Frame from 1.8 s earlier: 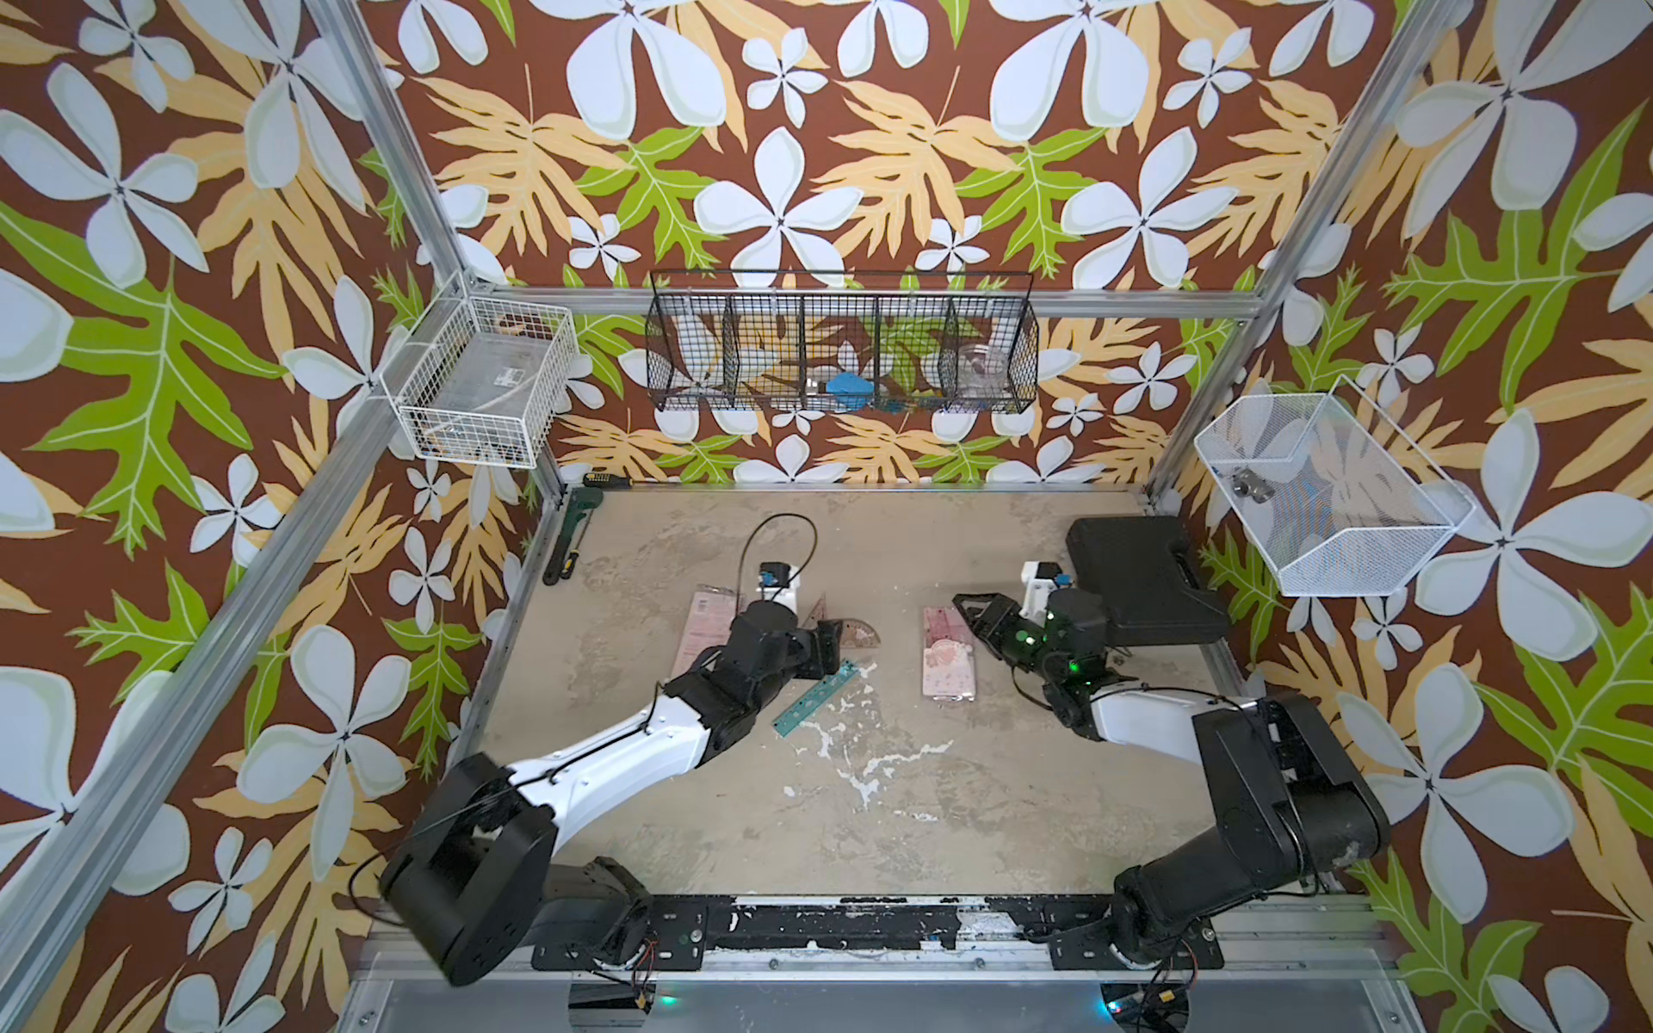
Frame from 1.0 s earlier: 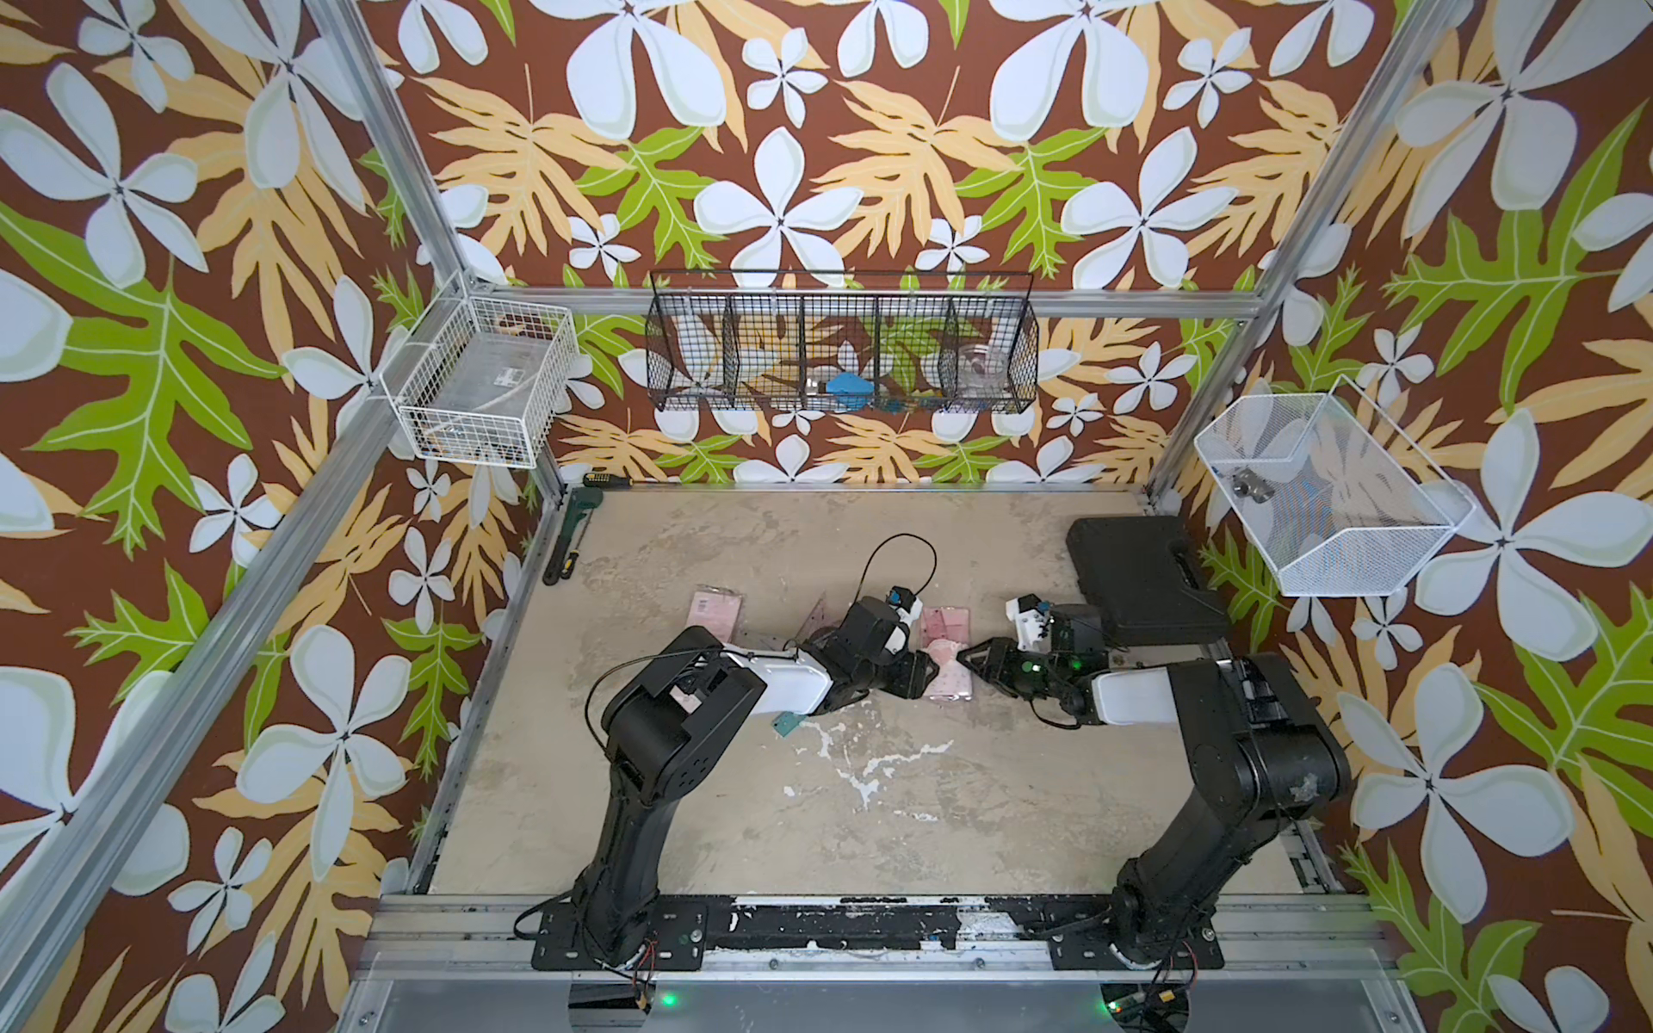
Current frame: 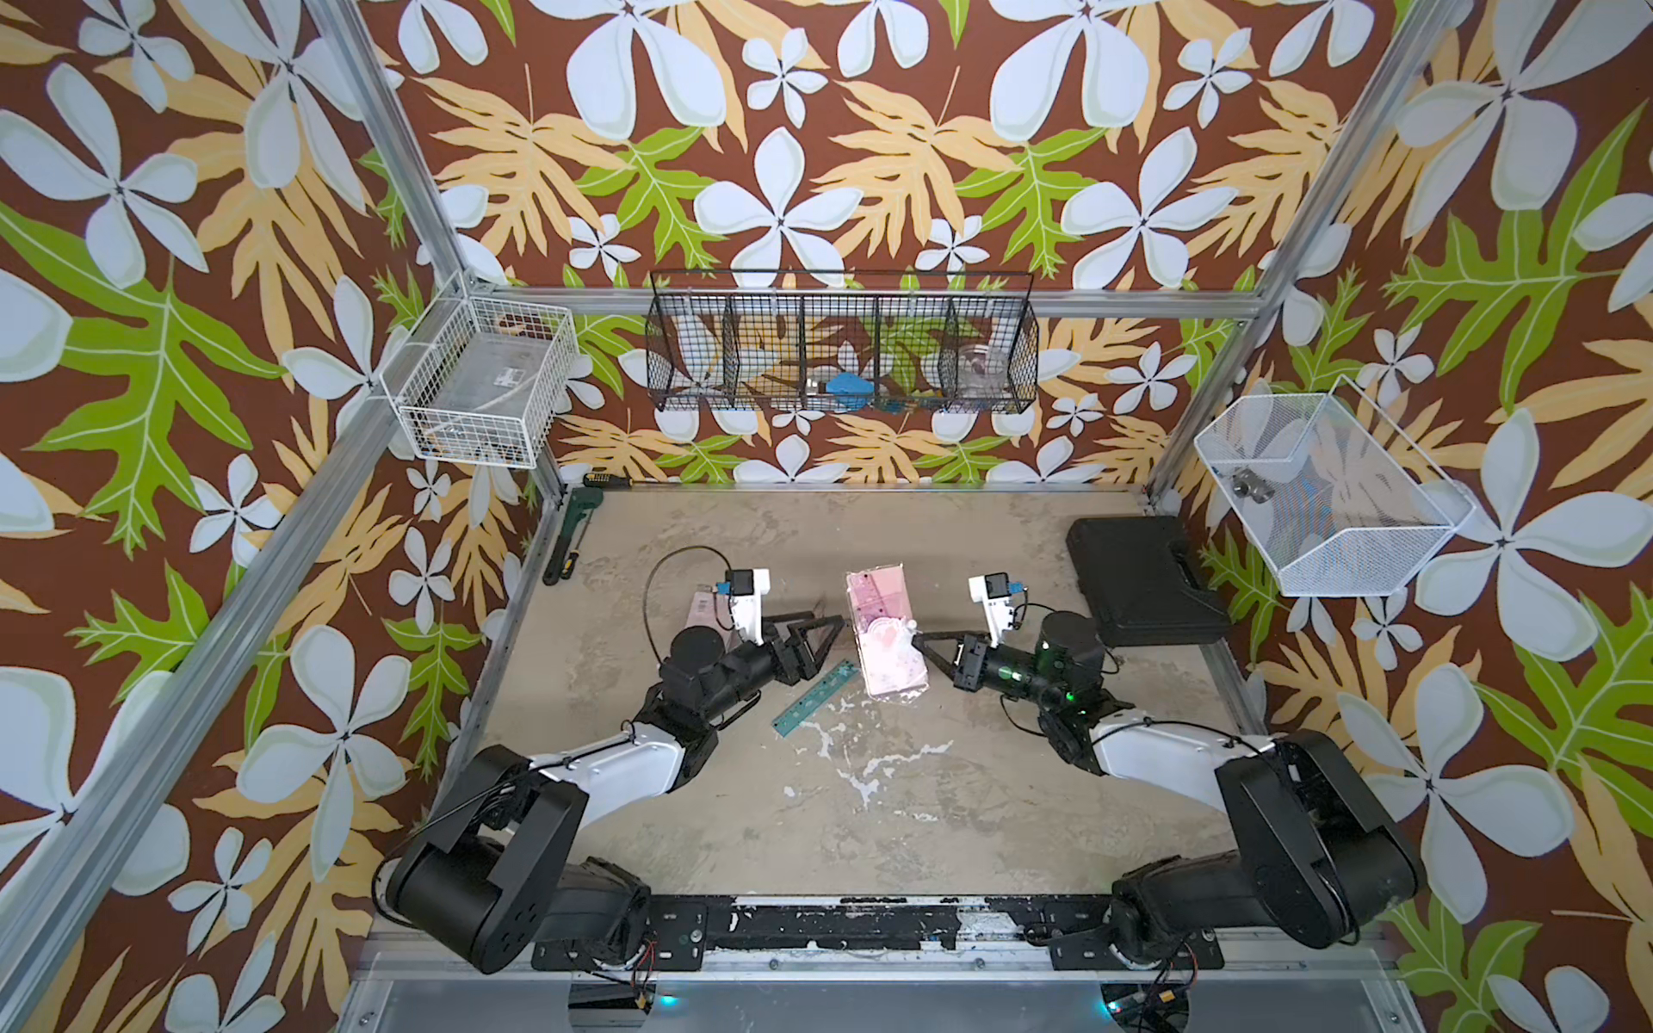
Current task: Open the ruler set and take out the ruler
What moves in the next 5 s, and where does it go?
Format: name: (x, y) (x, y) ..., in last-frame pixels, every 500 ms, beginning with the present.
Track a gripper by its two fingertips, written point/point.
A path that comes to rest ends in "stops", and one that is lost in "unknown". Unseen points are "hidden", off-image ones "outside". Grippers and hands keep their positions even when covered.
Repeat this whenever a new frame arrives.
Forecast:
pink ruler set pouch: (886, 633) (855, 628) (850, 629) (862, 623) (857, 628) (856, 628) (858, 630) (858, 641) (865, 655) stops
robot's left gripper: (814, 616)/(841, 621) (833, 631)/(841, 638) (850, 636)/(851, 637) (865, 626)/(868, 628) (855, 635)/(859, 636) (853, 637)/(857, 638) (856, 638)/(860, 639) (850, 642)/(854, 644) (864, 667)/(866, 670) stops
robot's right gripper: (913, 640)/(914, 640) (887, 638)/(887, 638) (881, 640)/(881, 639) (882, 623)/(912, 606) (876, 630)/(906, 615) (872, 624)/(884, 618) (892, 613)/(892, 613) (926, 627)/(942, 620) (889, 672)/(904, 643) (901, 651)/(908, 641) (902, 656)/(902, 655)

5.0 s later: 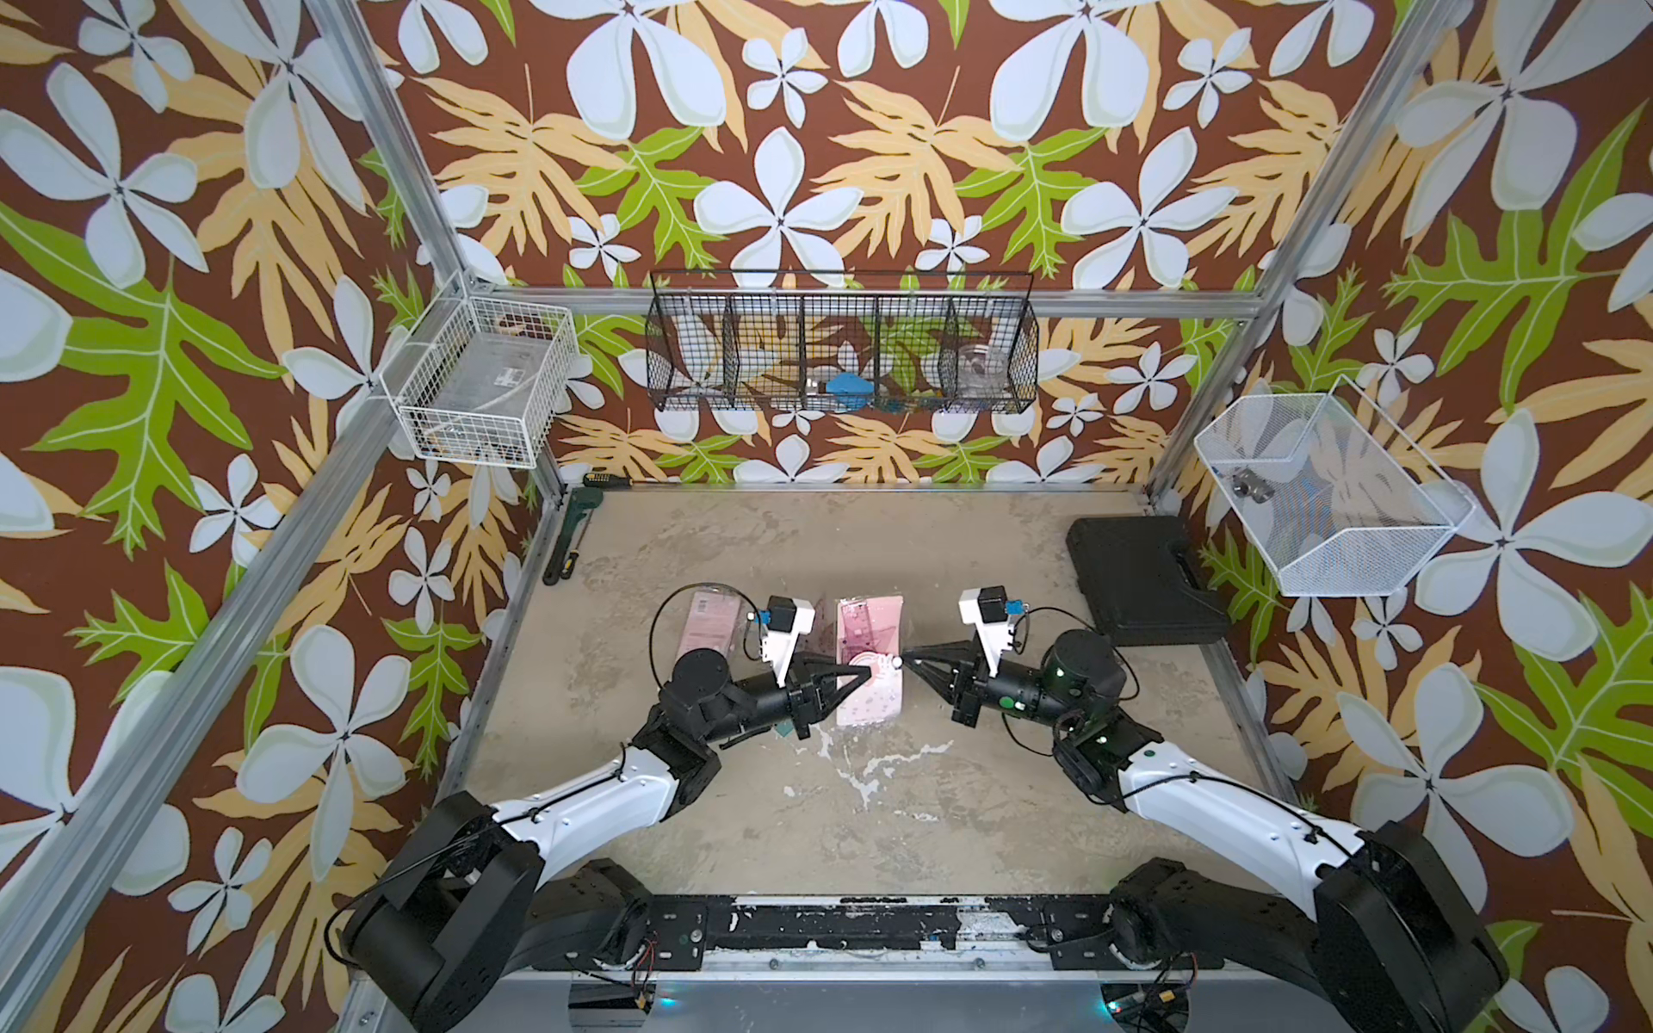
pink ruler set pouch: (868, 661) (868, 669) (885, 691) (893, 692) (901, 687) (901, 691) (900, 688) (888, 674) (891, 679) (883, 682) hidden
robot's left gripper: (866, 668)/(869, 671) (853, 658)/(863, 667) (825, 656)/(860, 672) (846, 686)/(884, 703) (865, 694)/(889, 702) (873, 687)/(901, 698) (885, 701)/(887, 702) (874, 686)/(875, 686) (883, 695)/(884, 695) (884, 691)/(884, 691) (886, 677)/(888, 677)
robot's right gripper: (902, 656)/(902, 655) (903, 676)/(903, 676) (903, 695)/(904, 695) (904, 690)/(904, 690) (911, 683)/(911, 683) (912, 686)/(912, 686) (914, 686)/(914, 686) (905, 680)/(905, 680) (911, 683)/(915, 684) (913, 653)/(922, 654) (898, 656)/(904, 656)

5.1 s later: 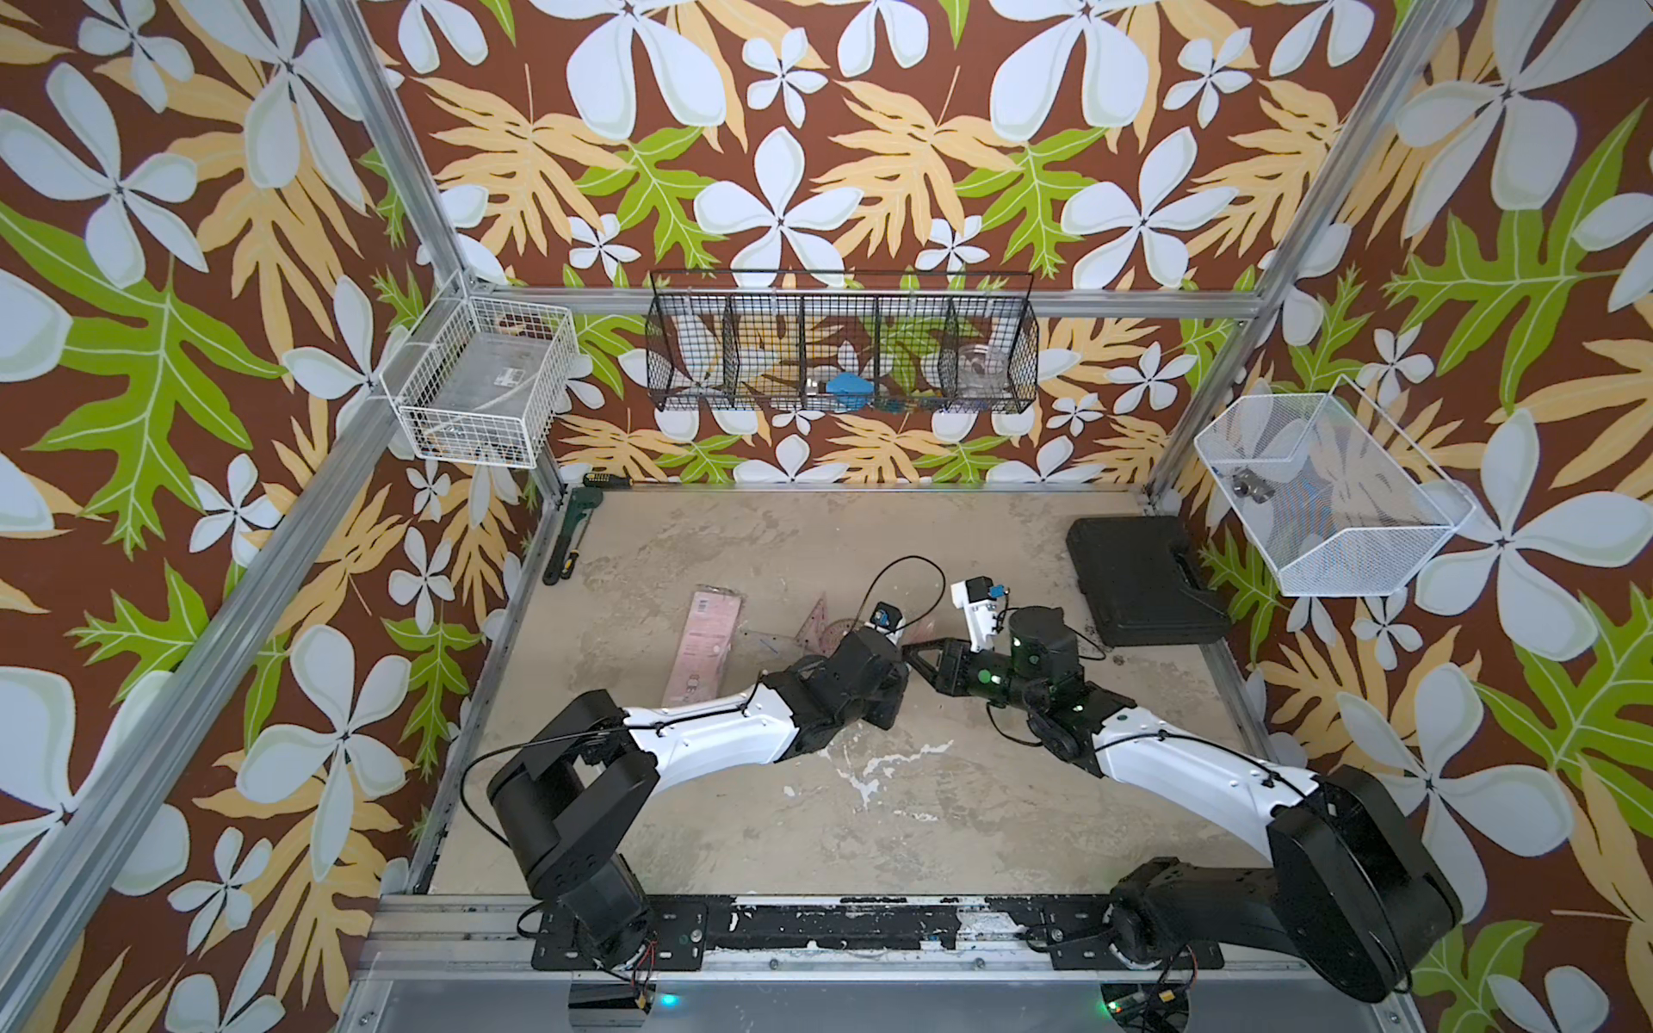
robot's right gripper: (902, 651)/(908, 651) (931, 664)/(935, 665) (922, 692)/(925, 693) (918, 699)/(922, 701) (916, 691)/(919, 693) (924, 672)/(927, 673) (924, 681)/(928, 683) stops

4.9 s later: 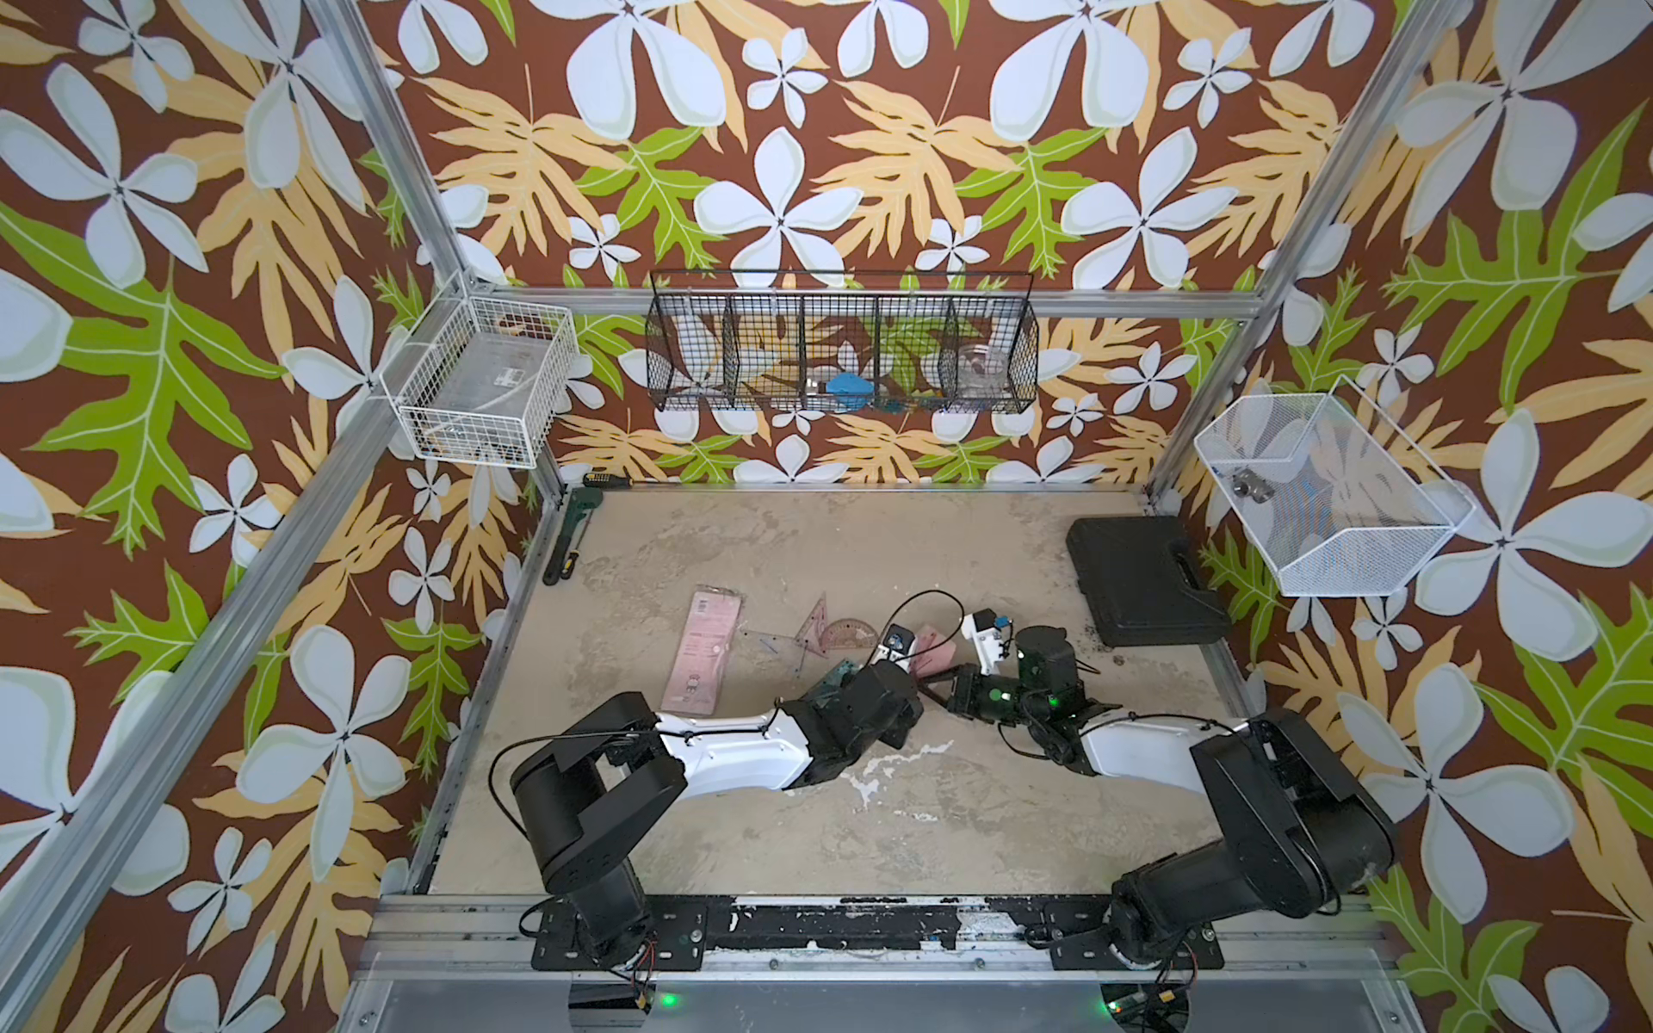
pink translucent protractor: hidden hidden hidden hidden hidden hidden hidden (929, 682) (951, 676) (995, 634) (1007, 616)
robot's right gripper: (917, 684)/(917, 684) (929, 682)/(930, 682) (934, 684)/(935, 684) (923, 692)/(926, 694) (912, 694)/(918, 696) (911, 693)/(911, 693) (927, 687)/(928, 687) (945, 689)/(946, 689) (970, 681)/(970, 681) (1020, 636)/(1020, 636) (1030, 622)/(1030, 622)

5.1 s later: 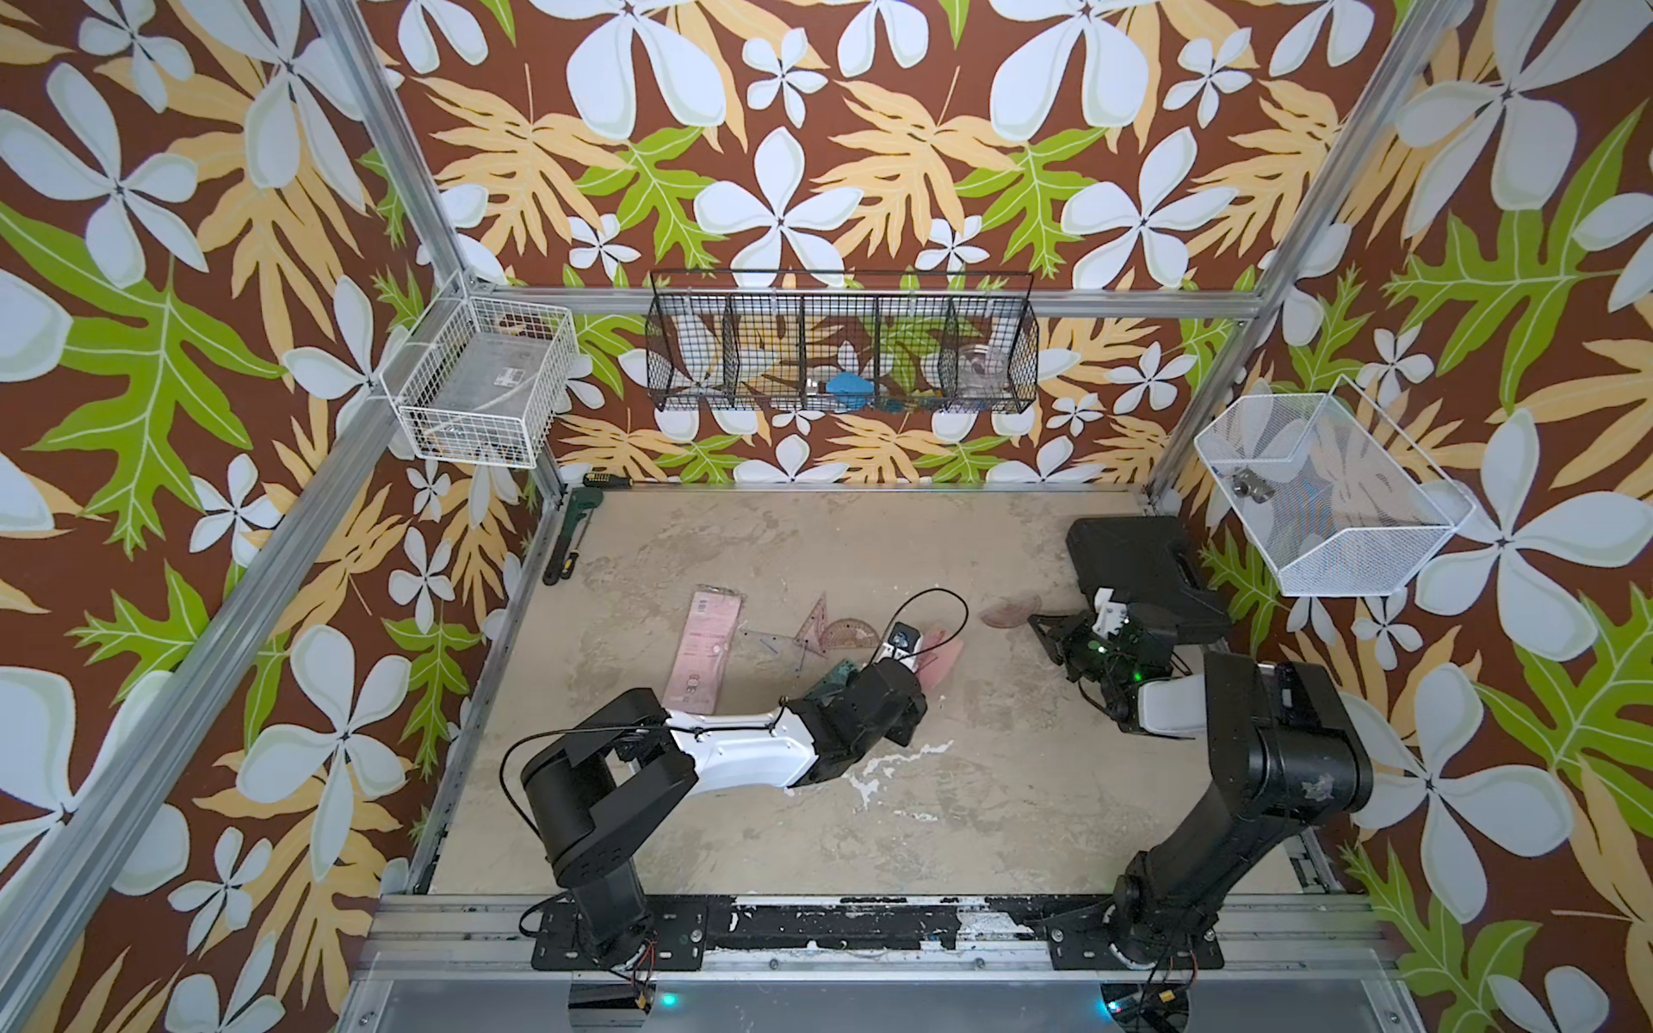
robot's right gripper: (1031, 618)/(1031, 619) (1034, 608)/(1037, 618) (970, 610)/(976, 612) (932, 676)/(937, 677) (929, 689)/(933, 690) (924, 686)/(929, 687) (917, 688)/(923, 690) (918, 683)/(919, 684) (928, 688)/(929, 689) (946, 694)/(946, 694) (960, 704)/(960, 704)

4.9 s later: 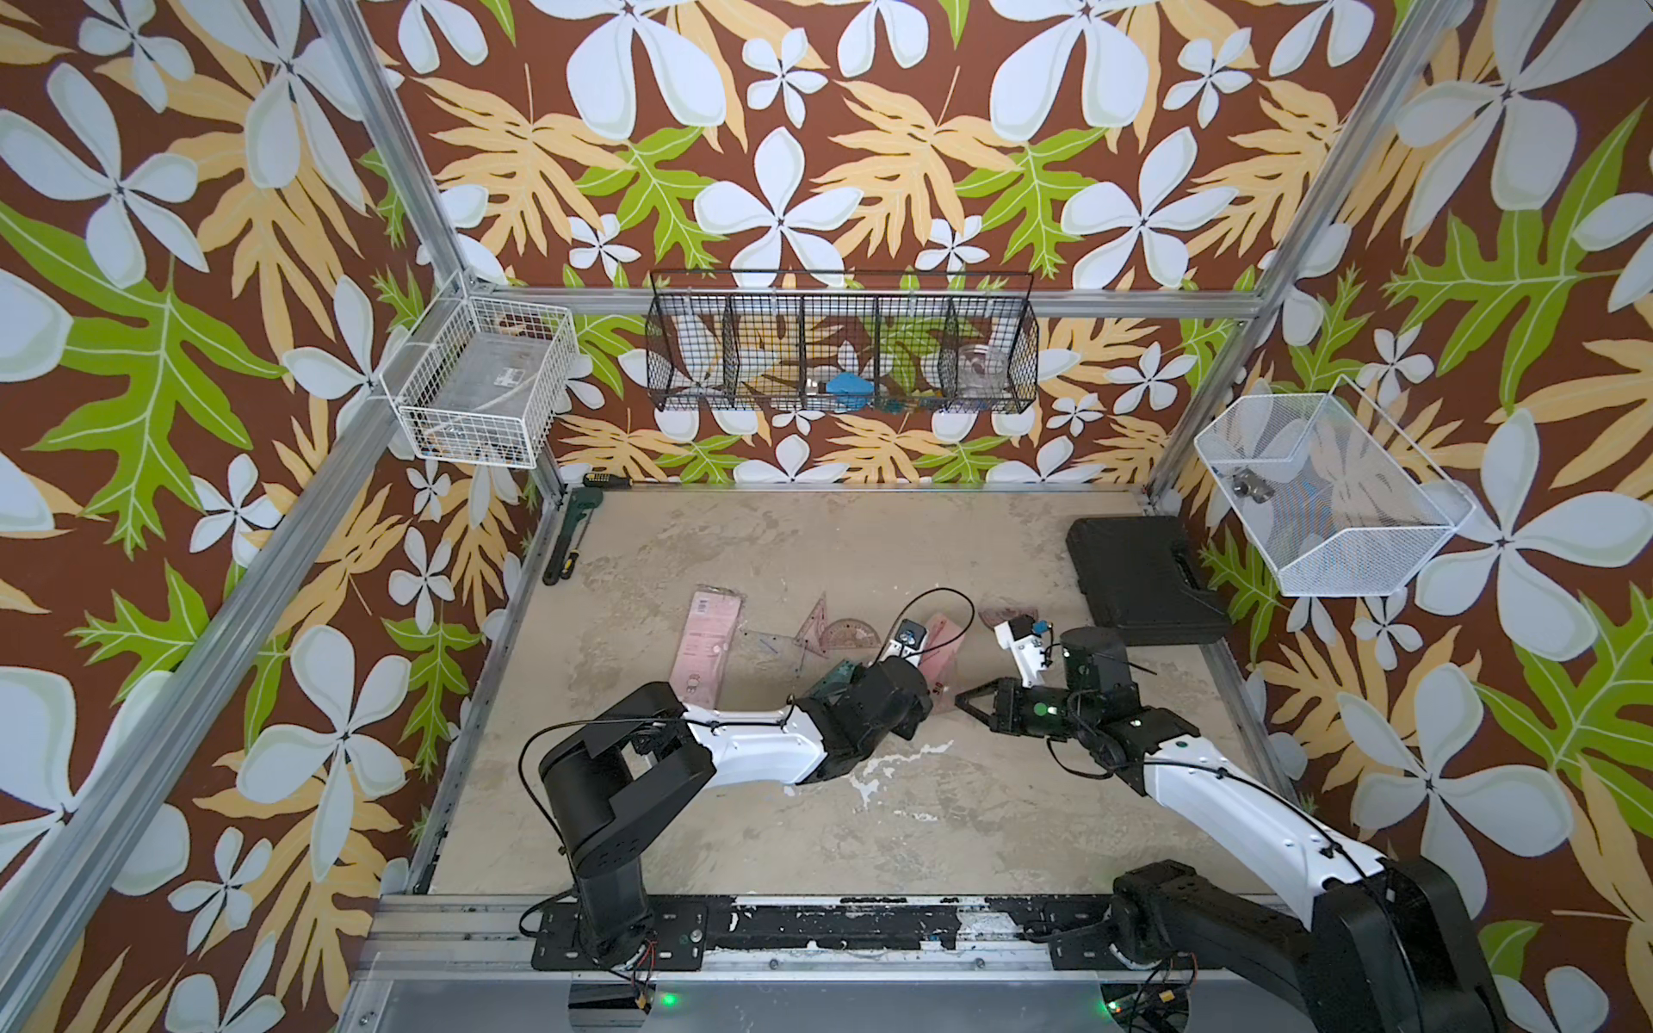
pink translucent triangle ruler: (948, 695) (1015, 661) (1028, 664) (1025, 651) (1023, 660) (1021, 672) (1023, 674) hidden hidden hidden hidden
robot's right gripper: (956, 701)/(956, 701) (1026, 670)/(1027, 670) (1045, 675)/(1046, 675) (1030, 647)/(1030, 648) (1030, 655)/(1030, 656) (1037, 673)/(1044, 690) (1016, 630)/(1016, 630) (922, 660)/(923, 660) (928, 684)/(928, 684) (928, 669)/(930, 669) (929, 656)/(935, 657)

